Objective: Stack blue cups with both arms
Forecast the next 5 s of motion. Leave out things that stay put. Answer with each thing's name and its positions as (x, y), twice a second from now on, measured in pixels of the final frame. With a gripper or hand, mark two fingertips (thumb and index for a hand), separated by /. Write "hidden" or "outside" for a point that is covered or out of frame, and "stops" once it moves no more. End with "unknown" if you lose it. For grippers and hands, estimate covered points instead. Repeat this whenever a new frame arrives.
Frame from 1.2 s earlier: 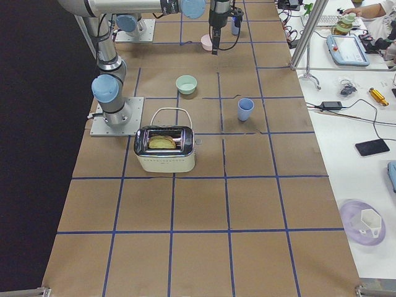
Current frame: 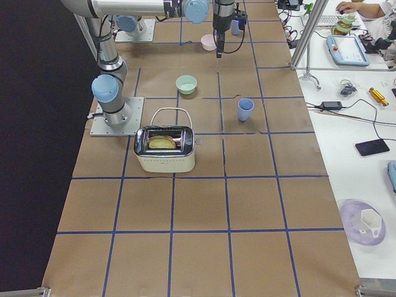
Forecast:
blue cup: (245, 109) (245, 109) (245, 109) (245, 109) (245, 108) (246, 104) (246, 100) (242, 91) (231, 75) stops
person's hand: (340, 12)/(337, 10) (360, 14)/(356, 12) (364, 17)/(360, 16) outside outside outside outside outside outside outside outside
robot's left gripper: outside outside outside outside outside (234, 5)/(235, 13) (236, 15)/(237, 23) (237, 21)/(237, 25) (239, 22)/(239, 22) (242, 34)/(242, 35) (239, 51)/(239, 52)
robot's right gripper: (225, 49)/(226, 62) (250, 70)/(253, 84) (252, 88)/(256, 102) (247, 100)/(250, 114) (244, 104)/(247, 117) (243, 110)/(244, 115) (247, 107)/(247, 108) (241, 83)/(241, 83) (233, 76)/(233, 77) stops

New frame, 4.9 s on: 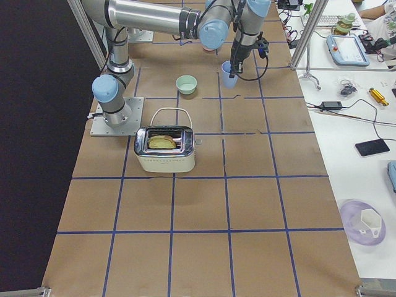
blue cup: (230, 74) (230, 74) (230, 74) (232, 62) (234, 49) (236, 37) (237, 40) (238, 44) (237, 49) stops
robot's left gripper: (240, 50)/(240, 50) (237, 54)/(237, 55) (234, 43)/(234, 51) (218, 7)/(218, 16) outside outside stops
robot's right gripper: (231, 76)/(231, 77) (231, 76)/(231, 77) (231, 76)/(232, 77) (233, 68)/(234, 69) (235, 48)/(235, 48) (234, 36)/(233, 37) (236, 39)/(236, 40) (236, 45)/(235, 45) (235, 48)/(235, 49) (240, 38)/(238, 46) (235, 32)/(234, 43)

